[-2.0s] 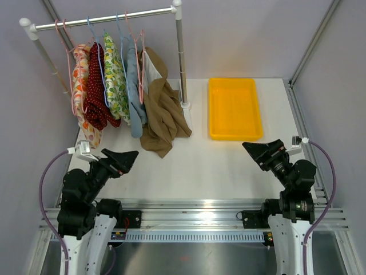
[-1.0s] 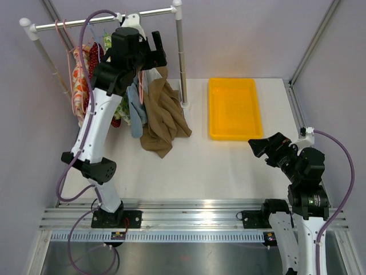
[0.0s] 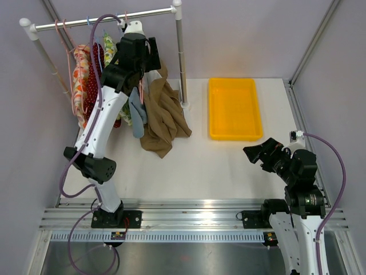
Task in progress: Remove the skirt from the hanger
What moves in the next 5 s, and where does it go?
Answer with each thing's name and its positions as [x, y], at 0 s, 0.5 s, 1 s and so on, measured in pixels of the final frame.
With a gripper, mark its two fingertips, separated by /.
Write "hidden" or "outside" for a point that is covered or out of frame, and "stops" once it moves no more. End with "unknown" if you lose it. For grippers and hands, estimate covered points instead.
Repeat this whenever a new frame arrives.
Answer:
brown skirt: [162, 110] [161, 107] [160, 103] [159, 101] [159, 104] [164, 130] [174, 116] [168, 128] [170, 135] [180, 147] [189, 134]
pink wire hanger: [138, 60] [139, 58] [140, 56] [140, 55] [138, 59] [142, 65] [148, 62] [142, 67] [128, 107] [136, 153] [120, 148]
robot's left gripper: [135, 62]/[154, 59] [146, 61]/[146, 61] [142, 52]/[143, 52] [146, 56]/[147, 56] [144, 62]/[144, 62] [146, 64]/[146, 64] [146, 68]/[146, 68] [141, 71]/[142, 71] [130, 109]/[131, 109] [146, 162]/[147, 162] [126, 159]/[126, 159]
robot's right gripper: [245, 148]/[259, 154] [242, 142]/[256, 148] [194, 98]/[212, 94] [144, 124]/[164, 115] [152, 109]/[153, 109] [157, 125]/[158, 125] [155, 136]/[155, 135] [167, 156]/[167, 156] [189, 136]/[189, 136] [191, 115]/[191, 115] [222, 101]/[222, 101]

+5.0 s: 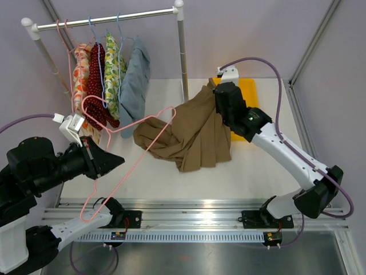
brown skirt: [190, 133] [216, 111] [238, 95] [233, 111] [231, 104] [232, 105] [233, 105] [234, 106] stops
blue denim skirt: [134, 89] [136, 89] [137, 89] [138, 89] [137, 92] [137, 91] [137, 91] [137, 87] [138, 85] [130, 78] [123, 88]
pink wire hanger: [119, 148] [122, 139] [126, 131] [140, 90] [155, 53] [159, 52] [160, 55] [169, 53] [166, 53] [166, 45] [159, 47]
blue wire hanger: [122, 58] [124, 58] [126, 58] [126, 58] [125, 58] [125, 58] [125, 58] [125, 58] [125, 58] [115, 49] [107, 56]
robot's left gripper: [125, 158]/[125, 158] [126, 153]/[127, 153] [129, 137]/[129, 137] [141, 92]/[141, 92] [157, 58]/[158, 58] [170, 61]/[170, 61] [161, 66]/[171, 66] [114, 60]/[126, 58] [129, 79]/[129, 79] [121, 65]/[121, 65] [114, 76]/[114, 76]
robot's right gripper: [224, 97]/[224, 97] [287, 14]/[287, 14] [243, 55]/[243, 55] [229, 104]/[248, 107] [223, 125]/[241, 129] [221, 128]/[239, 132] [223, 131]/[241, 134] [225, 133]/[243, 137] [226, 134]/[244, 137] [214, 122]/[232, 121] [157, 112]/[176, 102]

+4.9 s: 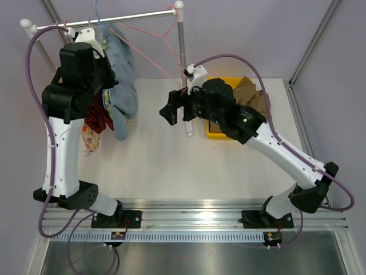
blue denim skirt: [120, 83] [138, 117] [133, 123] [142, 119] [141, 117] [141, 110] [140, 110] [142, 113] [174, 116] [169, 135] [246, 141]
lemon print skirt: [113, 82] [118, 79] [119, 73] [120, 77] [119, 76] [118, 76] [119, 76] [119, 76] [121, 79] stops
pink wire hanger: [156, 46] [182, 53] [173, 47] [176, 51] [171, 49] [166, 53] [175, 53] [171, 53] [175, 49] stops
blue wire hanger: [104, 50] [128, 91] [121, 95] [127, 90] [126, 83] [123, 79] [124, 79] [124, 79] [140, 69] [127, 80] [118, 99]
robot's left gripper: [114, 74]/[114, 74] [130, 105]/[130, 105] [129, 115]/[129, 115] [138, 110]/[138, 110] [135, 108]/[135, 108] [131, 104]/[131, 104] [133, 105]/[133, 105] [131, 106]/[131, 106] [130, 96]/[130, 96] [123, 102]/[123, 102] [117, 126]/[117, 126]
robot's right gripper: [161, 111]/[180, 102] [149, 120]/[168, 111] [145, 151]/[162, 139] [135, 149]/[152, 138] [140, 149]/[158, 137] [146, 152]/[164, 140] [134, 145]/[150, 134] [155, 144]/[155, 144] [207, 166]/[207, 166] [222, 155]/[222, 155] [249, 100]/[249, 100]

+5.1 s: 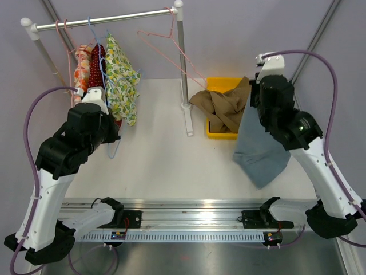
blue denim skirt: [262, 142] [250, 118] [238, 109] [233, 110] [234, 110] [234, 110] [234, 110] [235, 110] [237, 111] stops
lemon print skirt: [121, 81] [121, 81] [122, 84] [121, 82] [121, 82] [121, 82] [122, 80] [124, 83] [121, 95] [122, 97] [121, 98]
red polka dot skirt: [100, 91] [100, 91] [101, 93] [100, 92] [100, 92] [101, 93] [101, 93] [102, 92] [98, 93] [99, 99] [98, 97]
pink wire hanger: [173, 49] [173, 50] [175, 52] [177, 53] [176, 51] [172, 49] [174, 51] [171, 53] [169, 56] [176, 60] [177, 64]
blue wire hanger: [116, 103] [123, 90] [134, 48] [155, 47] [158, 50] [160, 50] [161, 49] [157, 52] [156, 56] [160, 61] [161, 64]
pink wire hanger: [79, 66] [79, 66] [79, 66] [79, 66] [79, 66] [79, 66] [79, 66] [79, 66] [80, 68] [84, 71] [86, 72]
metal clothes rack: [116, 64] [116, 64] [116, 64] [116, 64] [116, 64] [116, 64] [116, 64] [115, 64] [116, 67] [120, 71] [122, 74]
robot's left gripper: [118, 127]/[118, 127] [122, 123]/[122, 123] [130, 75]/[130, 75] [153, 71]/[153, 71] [123, 73]/[140, 70] [96, 81]/[114, 77] [101, 81]/[110, 79] [108, 71]/[108, 71] [104, 73]/[104, 73] [106, 76]/[106, 76] [107, 78]/[108, 78]
robot's right gripper: [258, 86]/[258, 86] [262, 42]/[262, 42] [229, 119]/[247, 124] [228, 123]/[245, 129] [229, 126]/[246, 132] [230, 130]/[248, 136] [231, 133]/[249, 139] [229, 131]/[247, 136] [183, 108]/[201, 96] [120, 131]/[137, 113] [125, 127]/[132, 121]

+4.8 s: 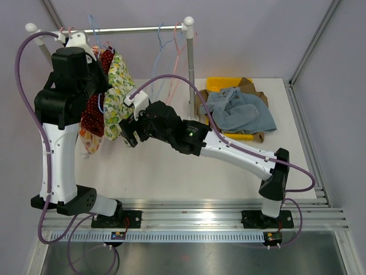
lemon print skirt: [120, 99] [124, 97] [125, 93] [133, 117] [181, 154] [244, 143] [246, 99] [230, 111] stops
red polka dot skirt: [97, 96] [100, 97] [103, 95] [106, 92] [111, 96] stops
blue wire hanger: [161, 63] [160, 66] [169, 64] [167, 62] [170, 62] [170, 63] [166, 66] [167, 64] [164, 63] stops
blue wire hanger: [101, 64] [103, 65] [99, 63] [91, 88] [89, 86] [96, 89] [101, 84] [117, 58] [131, 54] [139, 60] [148, 65]
robot's left gripper: [107, 78]/[107, 78] [109, 78]/[109, 78] [109, 71]/[109, 71] [95, 101]/[95, 101] [93, 98]/[93, 98] [100, 105]/[101, 105] [105, 99]/[105, 99] [118, 73]/[118, 73] [147, 72]/[149, 72] [99, 67]/[121, 65] [71, 78]/[94, 72]
robot's right gripper: [122, 133]/[136, 119] [129, 126]/[129, 126] [132, 127]/[132, 127] [165, 150]/[165, 150] [209, 147]/[209, 147] [252, 93]/[252, 93] [280, 26]/[280, 26] [222, 118]/[241, 119] [224, 123]/[243, 126] [227, 127]/[246, 130] [228, 131]/[247, 134]

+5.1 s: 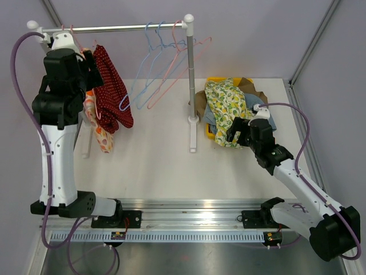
red polka dot skirt: [111, 95] [111, 96] [111, 95] [116, 95] [109, 95] [106, 104] [111, 108] [119, 114] [161, 150] [279, 128] [242, 87]
blue wire hanger: [149, 66] [149, 62] [148, 65] [154, 64] [150, 66] [154, 66] [154, 66] [154, 66] [160, 63] [155, 60] [157, 62]
pink wire hanger: [90, 70] [90, 70] [90, 70] [92, 69] [75, 67] [78, 74] [79, 81] [79, 85] [75, 80] [73, 83] [79, 86]
robot's left gripper: [73, 79]/[94, 73] [82, 79]/[95, 75] [88, 80]/[97, 78] [97, 78]/[97, 78] [82, 71]/[82, 71] [87, 83]/[87, 83] [89, 92]/[89, 91] [87, 95]/[87, 94] [80, 85]/[80, 85] [79, 89]/[79, 89] [84, 93]/[85, 93]
robot's right gripper: [228, 131]/[247, 134] [227, 133]/[246, 136] [227, 133]/[246, 136] [227, 133]/[246, 136] [194, 111]/[213, 103] [124, 145]/[142, 125] [118, 147]/[125, 140] [160, 153]/[160, 153] [218, 151]/[218, 151] [242, 105]/[242, 105] [280, 35]/[280, 35]

